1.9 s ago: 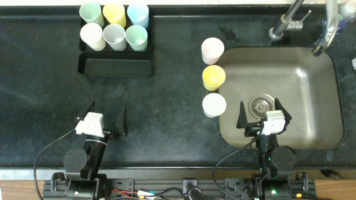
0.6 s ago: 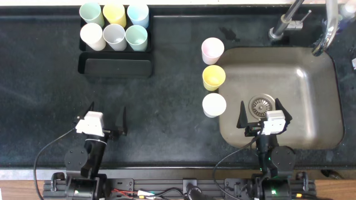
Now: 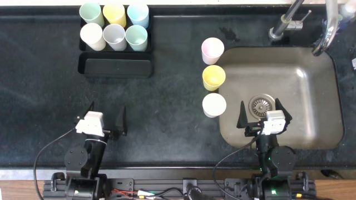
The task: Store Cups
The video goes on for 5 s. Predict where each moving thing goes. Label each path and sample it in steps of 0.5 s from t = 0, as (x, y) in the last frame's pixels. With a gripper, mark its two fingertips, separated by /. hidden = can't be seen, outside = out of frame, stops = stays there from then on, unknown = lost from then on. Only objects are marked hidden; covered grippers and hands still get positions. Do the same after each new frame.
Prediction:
pink cup: (212, 51) (212, 51) (212, 51) (212, 51) (212, 51) (212, 51) (207, 48) (180, 33) (135, 34) (92, 49) (92, 53)
robot's left gripper: (93, 100)/(122, 104) (87, 91)/(118, 93) (125, 15)/(158, 17) (176, 23)/(203, 18) (190, 38)/(216, 32) (185, 46)/(208, 41) (196, 43)/(199, 43) (188, 43)/(189, 43) (106, 32)/(107, 32) (66, 56)/(67, 56) (74, 58)/(74, 58)

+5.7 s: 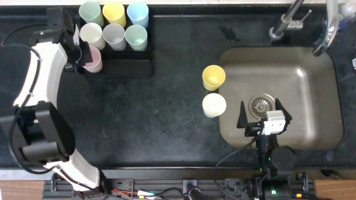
yellow cup: (214, 78) (214, 78) (214, 78) (214, 78) (214, 78) (213, 77) (212, 75) (156, 46) (120, 54) (114, 58) (114, 59)
robot's left gripper: (79, 58)/(79, 58) (65, 64)/(92, 57) (75, 31)/(106, 18) (164, 60)/(192, 56) (179, 70)/(206, 68) (194, 76)/(209, 75) (203, 76)/(204, 76) (147, 43)/(148, 43) (111, 67)/(111, 66) (112, 68)/(112, 68) (114, 70)/(114, 68)

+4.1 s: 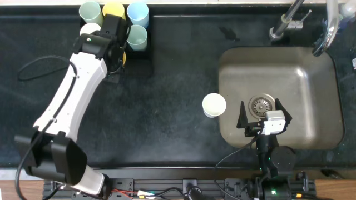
robot's left gripper: (111, 67)/(111, 67) (112, 68)/(112, 68) (112, 73)/(112, 65) (106, 67)/(104, 39) (54, 15)/outside (64, 66)/(97, 61) (72, 95)/(103, 91) (82, 102)/(111, 100) stops

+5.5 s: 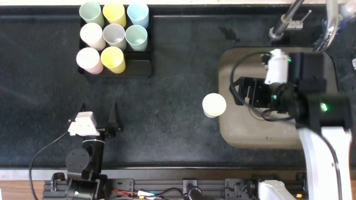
white cup: (214, 105) (214, 105) (214, 105) (214, 103) (214, 101) (202, 86) (182, 76) (162, 66) (141, 57) (142, 58) (137, 59)
robot's right gripper: (233, 90)/(263, 89) (221, 103)/(249, 102) (224, 106)/(251, 104) (222, 105)/(239, 103) (226, 102)/(226, 101) (214, 87)/(214, 87) (178, 43)/(178, 43) (155, 59)/(155, 59) (154, 58)/(154, 58) (154, 59)/(155, 59) (148, 58)/(154, 57)

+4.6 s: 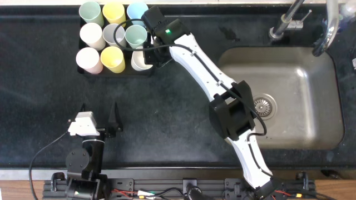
white cup: (142, 58) (136, 59) stops
robot's right gripper: (154, 60)/(155, 60) (147, 56)/(154, 55) (154, 35)/(181, 31) (205, 31)/(237, 31) (261, 65)/(299, 68) (255, 100)/(292, 99) (245, 94)/(281, 90) (244, 98)/(278, 95) (239, 103)/(270, 100) stops

